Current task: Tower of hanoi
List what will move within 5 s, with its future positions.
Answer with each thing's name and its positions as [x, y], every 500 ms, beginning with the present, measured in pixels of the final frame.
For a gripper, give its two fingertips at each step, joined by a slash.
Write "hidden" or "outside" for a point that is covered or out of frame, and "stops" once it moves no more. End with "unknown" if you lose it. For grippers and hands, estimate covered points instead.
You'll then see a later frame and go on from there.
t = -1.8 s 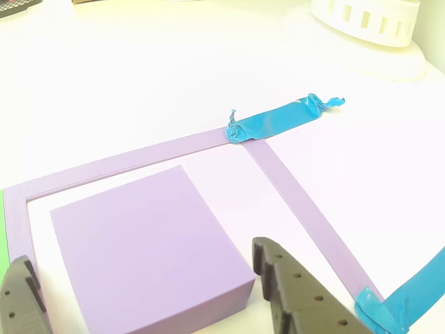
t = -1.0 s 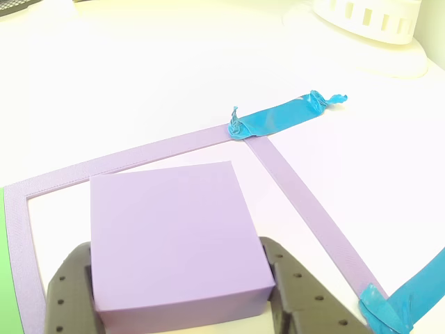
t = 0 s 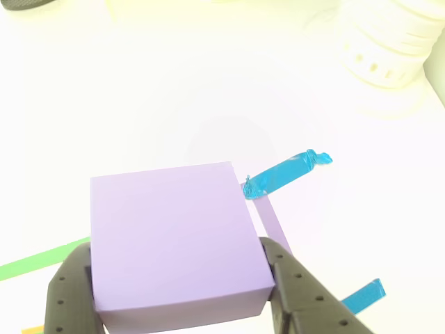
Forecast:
small red cube: hidden hidden hidden [293, 175] [360, 216] [428, 300] hidden hidden hidden hidden hidden
green block: hidden hidden hidden [283, 183] [340, 221] [405, 312] [444, 331] [444, 319] hidden hidden hidden

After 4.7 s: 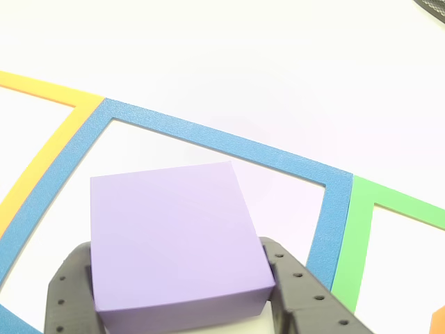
large purple block: [179, 245] [176, 249] [172, 254] [158, 240] [128, 211] [99, 182] [63, 174] [19, 246] [0, 299] [0, 310] [0, 299]
small red cube: hidden hidden hidden hidden hidden [220, 164] [203, 159] [183, 234] [172, 287] [162, 291] [175, 275]
green block: hidden hidden hidden hidden hidden [216, 173] [199, 170] [180, 247] [169, 305] [159, 312] [170, 302]
robot gripper: [89, 243]/[262, 238] [86, 243]/[261, 238] [76, 245]/[259, 239] [88, 246]/[259, 239] [142, 245]/[259, 239] [196, 243]/[259, 239] [182, 240]/[259, 239] [106, 244]/[259, 239] [71, 246]/[259, 239] stops

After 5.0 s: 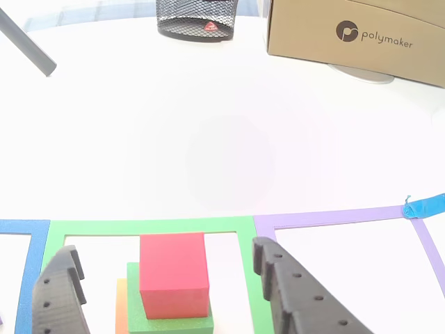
large purple block: [0, 299] [0, 291] [0, 284] [0, 277] [0, 273] [2, 278] [8, 292] [92, 252] [163, 215] [176, 206] [171, 217]
small red cube: [175, 275] [197, 263] [203, 254] [209, 245] [215, 240] [219, 240] stops
green block: [170, 302] [189, 292] [191, 286] [193, 280] [197, 276] [208, 288] [225, 319] [253, 282] [298, 250] [345, 258] [396, 282]
robot gripper: [71, 246]/[259, 239] [81, 244]/[259, 239] [115, 242]/[259, 239] [149, 240]/[259, 239] [172, 239]/[260, 239] [176, 239]/[262, 239] stops

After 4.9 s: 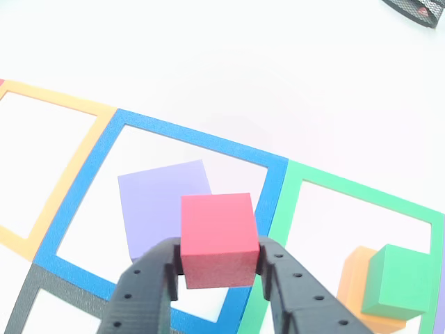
large purple block: [169, 212] [182, 238] [194, 264] [201, 278] [199, 267] [197, 260] [191, 273] [160, 275] [105, 210] [54, 190] [6, 260]
small red cube: [219, 241] [219, 241] [219, 241] [219, 241] [218, 240] [217, 234] [209, 252] [171, 264] [108, 200] [52, 180] [4, 226]
green block: [396, 282] hidden hidden hidden hidden hidden [437, 333] [378, 301] [262, 219] [188, 185] [155, 254]
robot gripper: [176, 239]/[262, 239] [176, 239]/[262, 239] [176, 239]/[262, 239] [176, 239]/[262, 239] [164, 239]/[261, 239] [136, 239]/[260, 239] [156, 240]/[259, 239] [212, 241]/[259, 239] [216, 242]/[259, 239] [175, 241]/[259, 239] [86, 244]/[259, 239]

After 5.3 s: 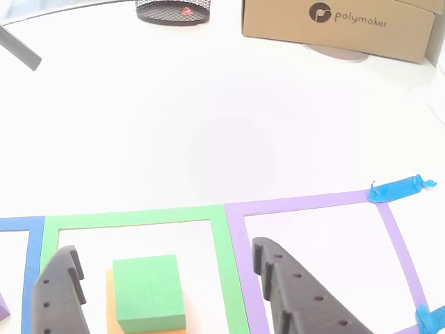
large purple block: [0, 294] hidden hidden hidden hidden hidden hidden hidden [0, 289] [10, 287] [15, 255]
small red cube: hidden hidden hidden hidden hidden hidden hidden hidden [0, 285] [6, 278] [10, 247]
green block: [149, 294] [137, 291] [132, 276] [163, 273] [183, 271] [195, 268] [199, 264] [203, 260] stops
robot gripper: [71, 246]/[259, 239] [55, 249]/[259, 239] [52, 250]/[259, 239] [52, 249]/[259, 239] [75, 246]/[259, 239] [102, 242]/[259, 239] [119, 241]/[259, 239] [137, 239]/[260, 239] [148, 239]/[260, 239] stops

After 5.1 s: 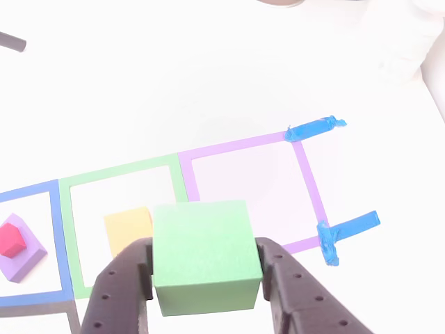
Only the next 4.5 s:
large purple block: [15, 248] hidden hidden hidden hidden hidden [0, 284] [98, 159] [154, 125] [145, 187]
small red cube: [10, 240] hidden hidden hidden hidden hidden hidden [124, 119] [157, 114] [149, 169]
green block: [206, 258] [206, 258] [206, 258] [206, 256] [206, 262] [215, 306] [269, 250] [351, 178] [400, 190] [444, 275]
robot gripper: [148, 239]/[260, 239] [148, 239]/[260, 239] [148, 239]/[260, 239] [148, 239]/[260, 239] [129, 240]/[260, 239] [114, 241]/[259, 239] [197, 241]/[259, 239] [217, 242]/[259, 239] [203, 241]/[259, 239] [111, 241]/[259, 239]

